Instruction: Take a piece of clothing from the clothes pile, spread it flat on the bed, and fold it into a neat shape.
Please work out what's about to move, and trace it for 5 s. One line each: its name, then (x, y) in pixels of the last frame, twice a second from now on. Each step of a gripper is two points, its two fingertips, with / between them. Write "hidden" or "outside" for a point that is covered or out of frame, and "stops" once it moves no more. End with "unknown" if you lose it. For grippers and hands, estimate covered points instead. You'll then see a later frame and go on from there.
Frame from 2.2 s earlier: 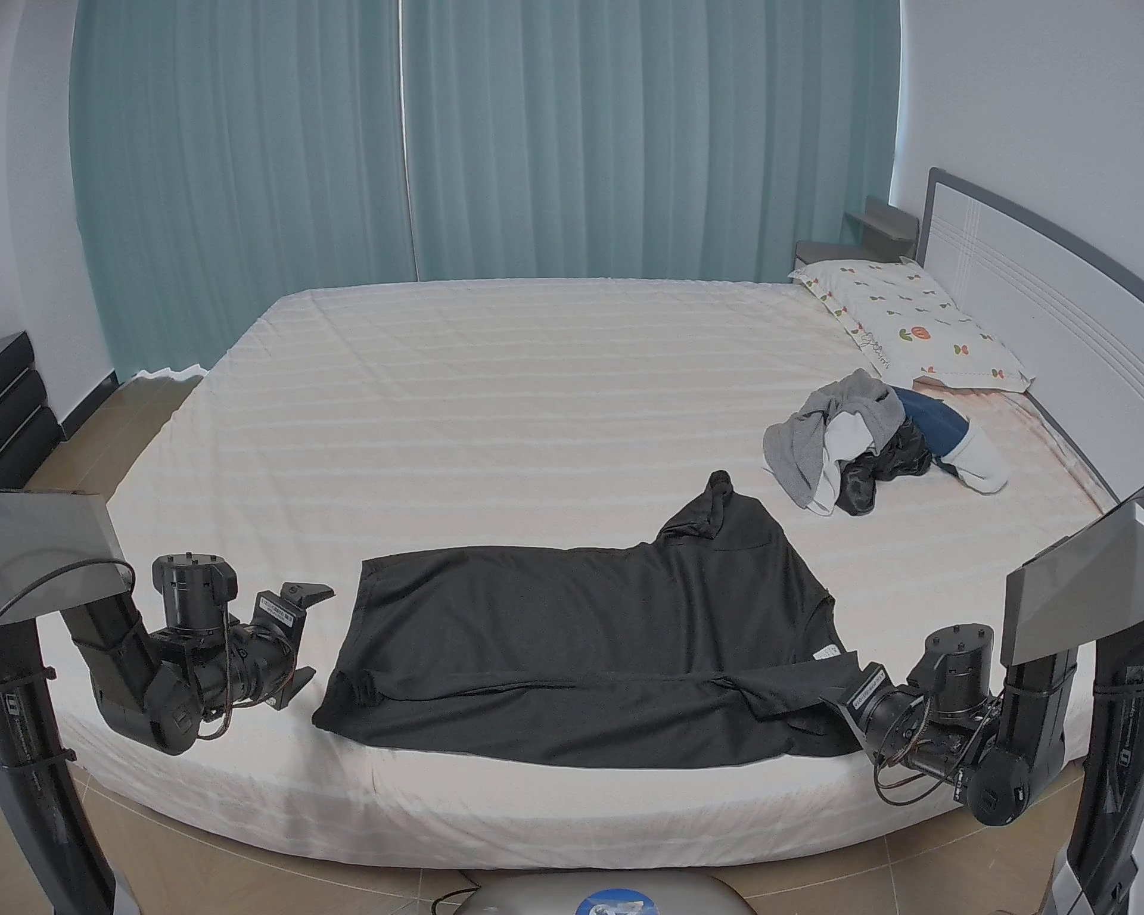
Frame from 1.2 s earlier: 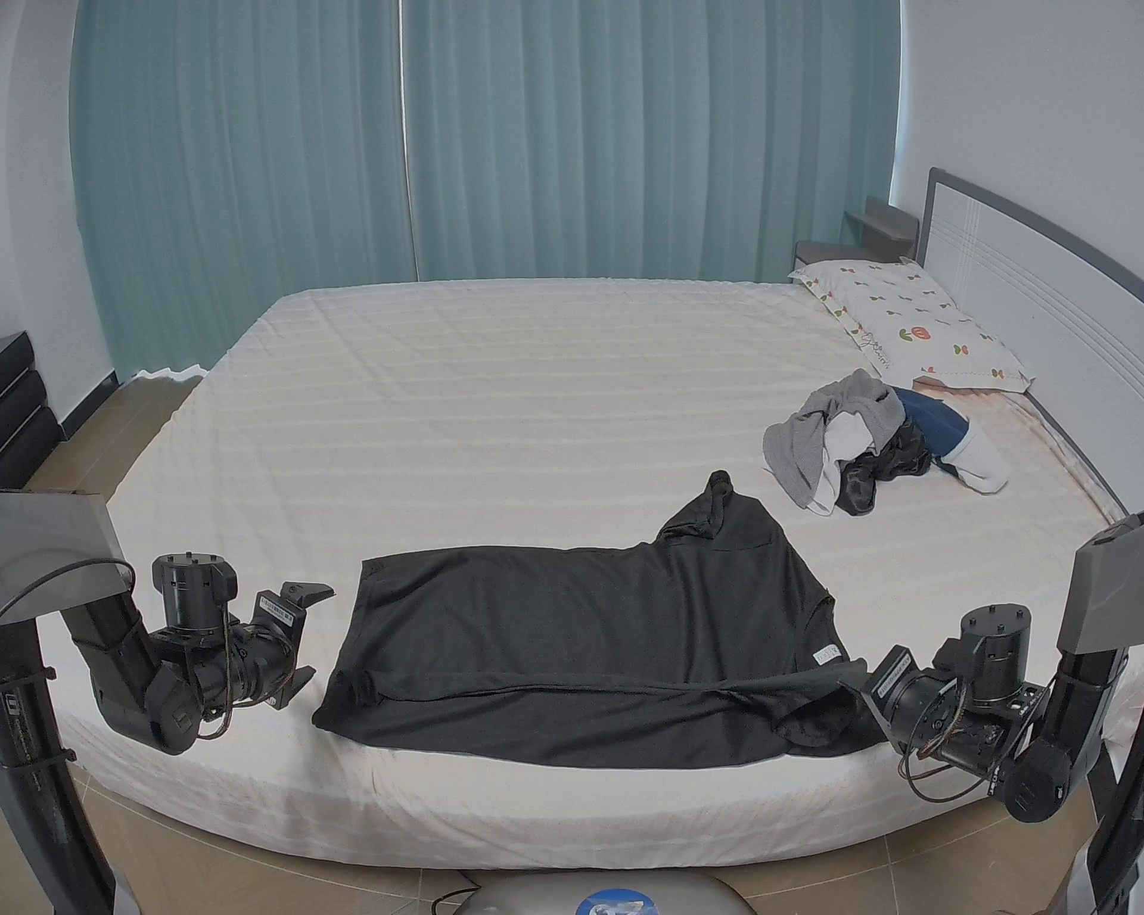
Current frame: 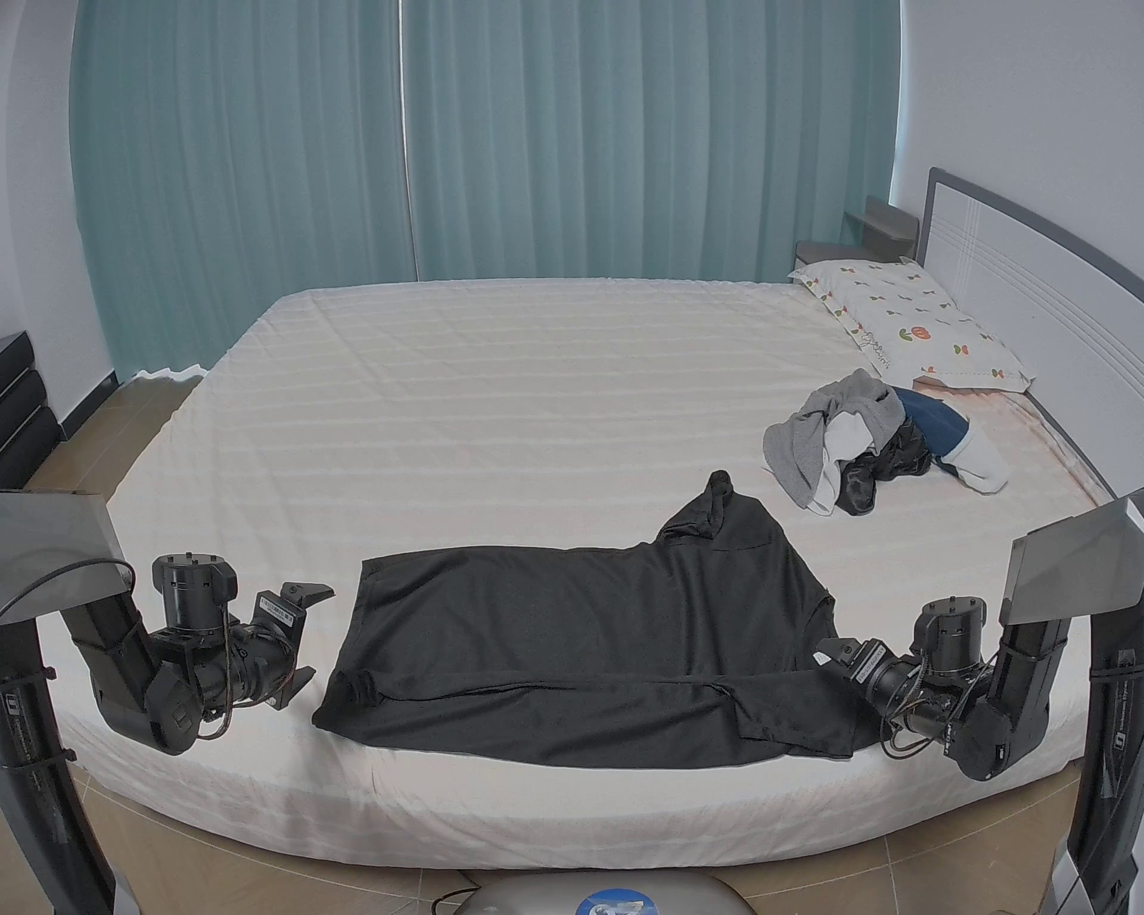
black T-shirt: (611, 647) (611, 647) (612, 647) (613, 646) (613, 646) (612, 656) (606, 670) (598, 673) (590, 677) stops
robot's left gripper: (312, 667)/(330, 591) (312, 667)/(330, 591) (312, 667)/(330, 591) (312, 666)/(332, 592) (340, 677)/(371, 608) (345, 682)/(373, 610) (340, 698)/(368, 626) (330, 715)/(370, 651) (332, 727)/(381, 670) (337, 722)/(395, 675) (295, 660)/(326, 593)
robot's right gripper: (824, 638)/(868, 683) (837, 649)/(852, 665) (858, 634)/(860, 637) (845, 616)/(872, 648) (838, 620)/(875, 671) (838, 620)/(869, 678) (839, 621)/(868, 681) (834, 629)/(865, 688) (829, 637)/(861, 694) stops

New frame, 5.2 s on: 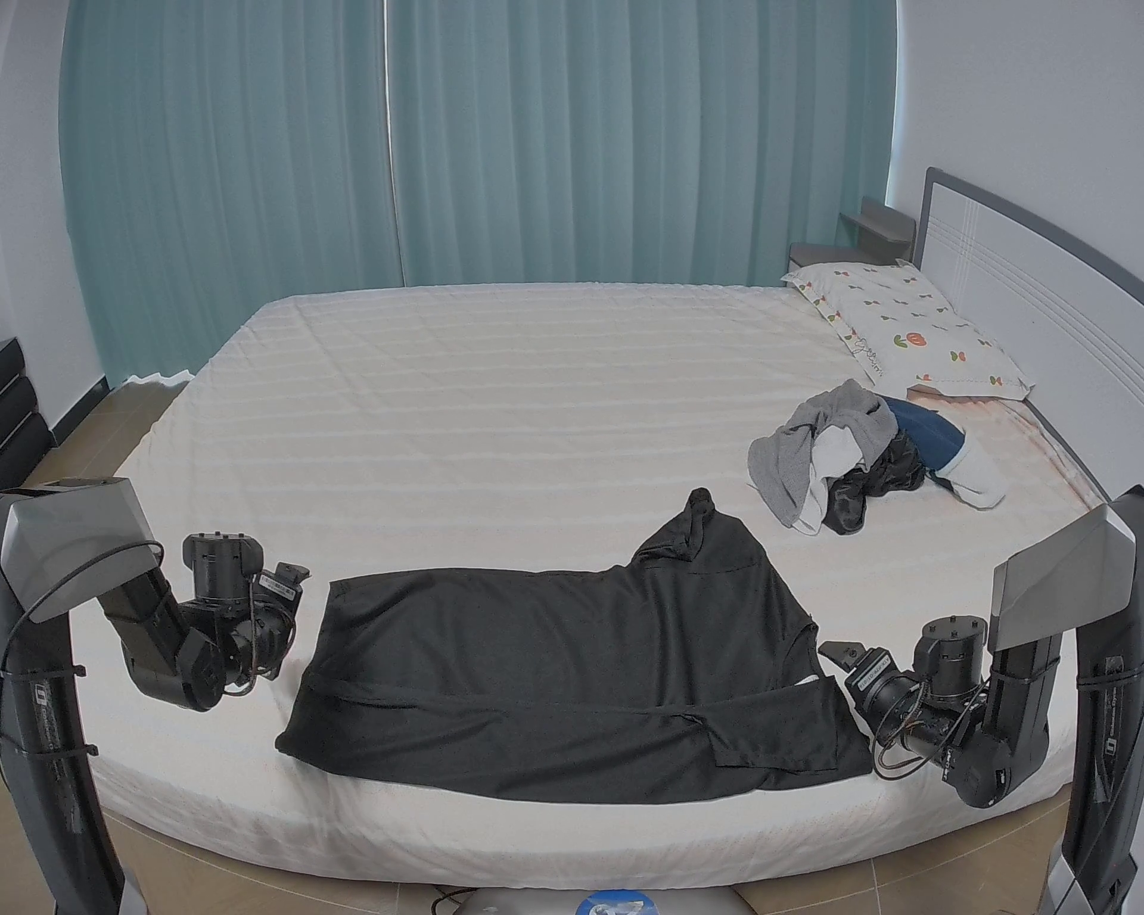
robot's left gripper: (284, 643)/(305, 572) (289, 673)/(328, 616) (310, 701)/(359, 650) (321, 680)/(330, 671) (307, 670)/(309, 667) stops
robot's right gripper: (826, 641)/(859, 698) (826, 641)/(859, 698) (826, 642)/(859, 698) (826, 642)/(859, 698) (826, 642)/(859, 699) (812, 650)/(857, 692) (787, 657)/(838, 680) (781, 658)/(833, 679) (773, 654)/(824, 674) (796, 675)/(800, 677) (810, 643)/(813, 644)

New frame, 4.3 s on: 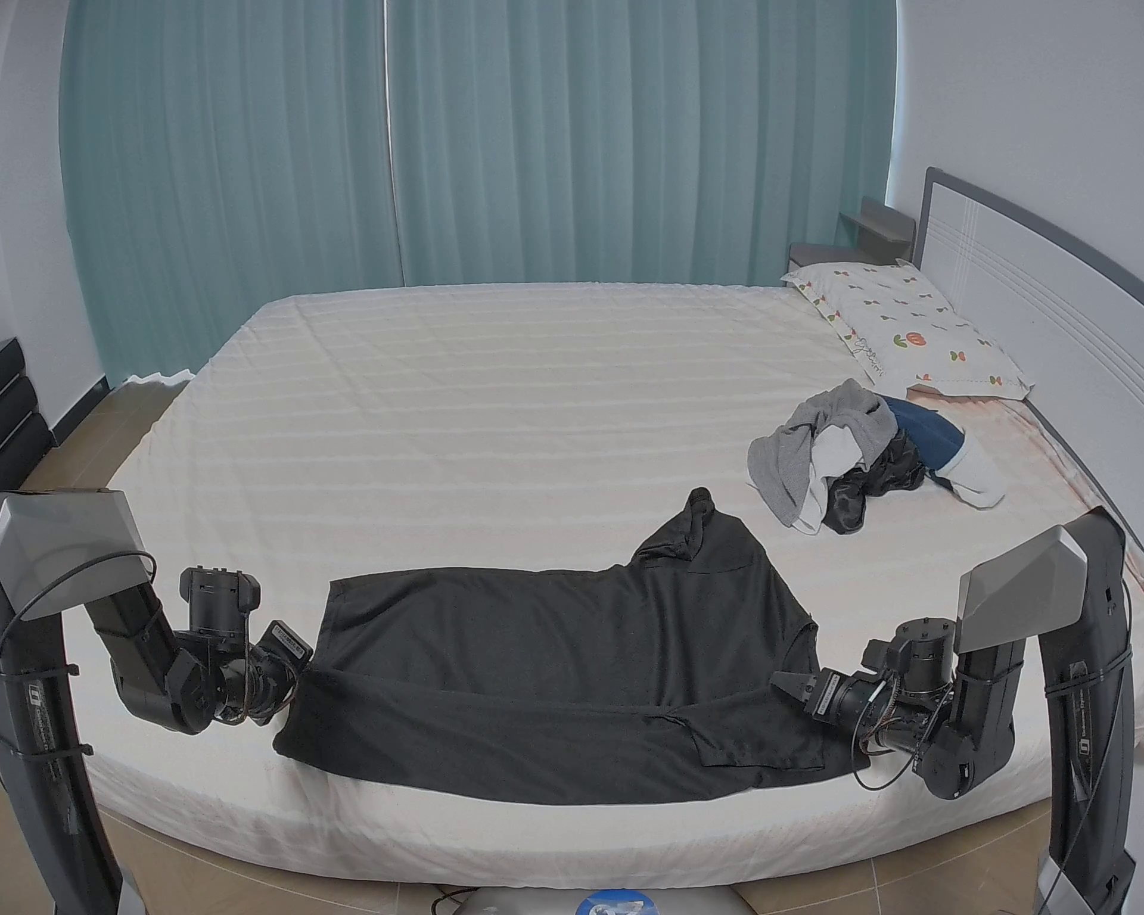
black T-shirt: (579, 674) (580, 673) (581, 672) (579, 672) (581, 665) (582, 657) (584, 649) (584, 646) stops
robot's left gripper: (302, 667)/(304, 663) (302, 668)/(304, 665) (300, 671)/(305, 663) (275, 685)/(311, 621) (287, 692)/(327, 626) (294, 736)/(341, 678) (297, 728)/(347, 675) (316, 704)/(319, 701) (303, 699)/(305, 695) (301, 699)/(304, 696) (286, 690)/(288, 687)
robot's right gripper: (780, 670)/(812, 682) (809, 648)/(812, 650) (802, 644)/(819, 652) (811, 626)/(855, 662) (829, 669)/(861, 726) (825, 684)/(858, 739) (821, 689)/(855, 743) (799, 685)/(838, 736) (785, 672)/(826, 720) (815, 694)/(818, 698) (834, 690)/(837, 693)

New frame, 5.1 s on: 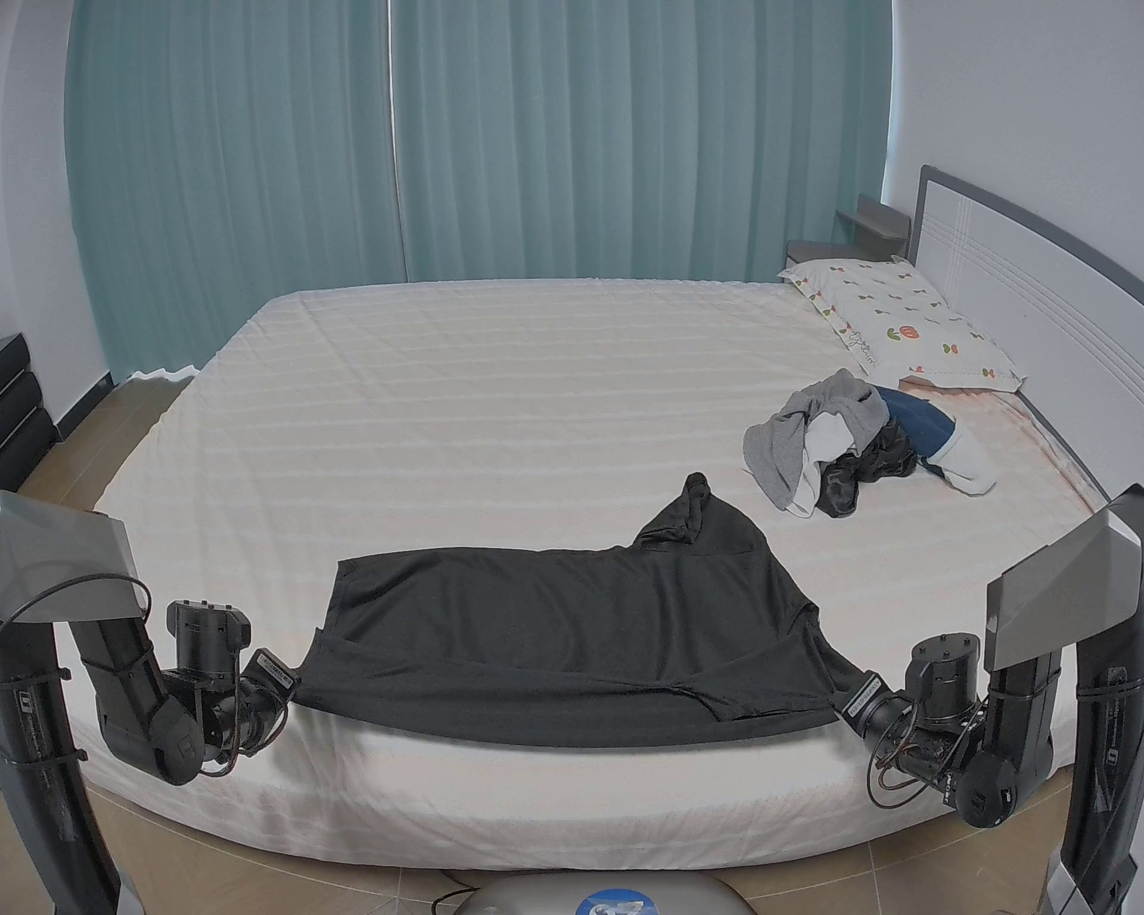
black T-shirt: (586, 638) (586, 652) (586, 663) (585, 672) (584, 681) (582, 700) (572, 704) (564, 716) stops
robot's left gripper: (283, 690)/(286, 687) (281, 716)/(283, 713) (265, 756)/(314, 706) (251, 708)/(282, 642) (257, 695)/(281, 625) (265, 702)/(289, 633) (265, 702)/(289, 632) (263, 693)/(286, 623) (256, 624)/(285, 560) (288, 598)/(329, 548) (302, 612)/(348, 570)
robot's right gripper: (839, 691)/(842, 694) (846, 722)/(849, 725) (825, 711)/(872, 752) (884, 636)/(922, 689) (874, 639)/(904, 698) (863, 654)/(894, 711) (861, 657)/(893, 714) (854, 663)/(888, 719) (848, 674)/(883, 730) (838, 686)/(869, 744) (826, 701)/(860, 756)

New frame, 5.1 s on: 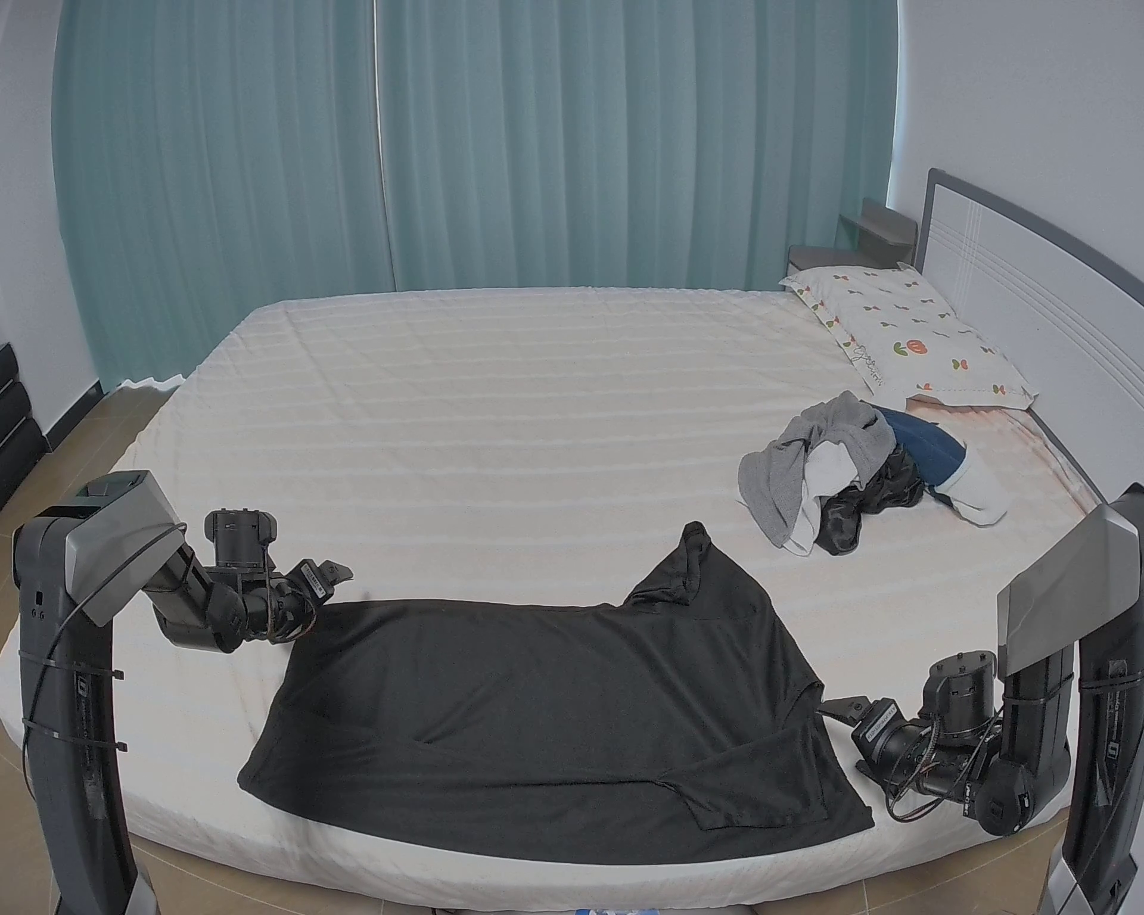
robot's left gripper: (302, 616)/(349, 575) (305, 618)/(345, 583) (313, 584)/(315, 581) (307, 589)/(309, 586) (303, 585)/(305, 582) (303, 585)/(305, 582) (304, 585)/(306, 582) (297, 566)/(298, 563) (289, 557)/(290, 553) (289, 584)/(329, 536) (309, 606)/(359, 572)
robot's right gripper: (825, 701)/(860, 756) (825, 701)/(859, 756) (820, 679)/(857, 732) (796, 623)/(848, 655) (749, 560)/(800, 589) (730, 551)/(778, 580) (747, 574)/(751, 577) (765, 547)/(767, 549) (771, 551)/(774, 553) (772, 564)/(774, 566) (769, 569)/(772, 570)

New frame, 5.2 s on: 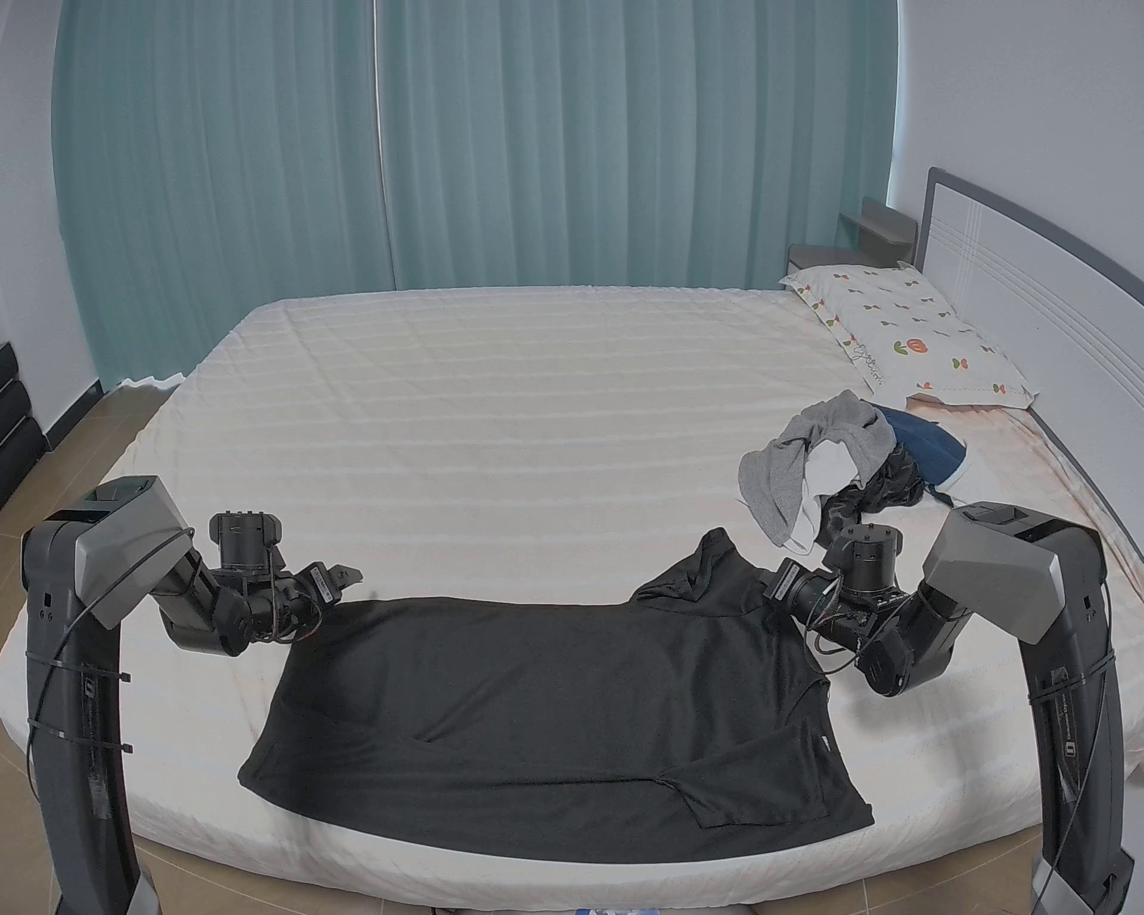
black T-shirt: (567, 717) (567, 717) (565, 715) (562, 711) (560, 708) (559, 712) (557, 718) (556, 724) (556, 744) (557, 759) (559, 763)
robot's left gripper: (308, 609)/(359, 577) (308, 615)/(354, 589) (309, 597)/(312, 596) (298, 575)/(300, 573) (287, 575)/(289, 573) (282, 575)/(285, 573) (276, 578)/(278, 576) (271, 593)/(274, 590) (262, 633)/(264, 632) (257, 684)/(261, 683) (248, 715)/(275, 707)
robot's right gripper: (766, 568)/(769, 570) (762, 566)/(765, 568) (764, 562)/(767, 564) (767, 540)/(769, 542) (779, 538)/(782, 540) (801, 558)/(803, 560) (803, 565)/(806, 566) (814, 592)/(817, 593) (831, 647)/(834, 647) (833, 717)/(836, 716) (831, 729)/(836, 729)

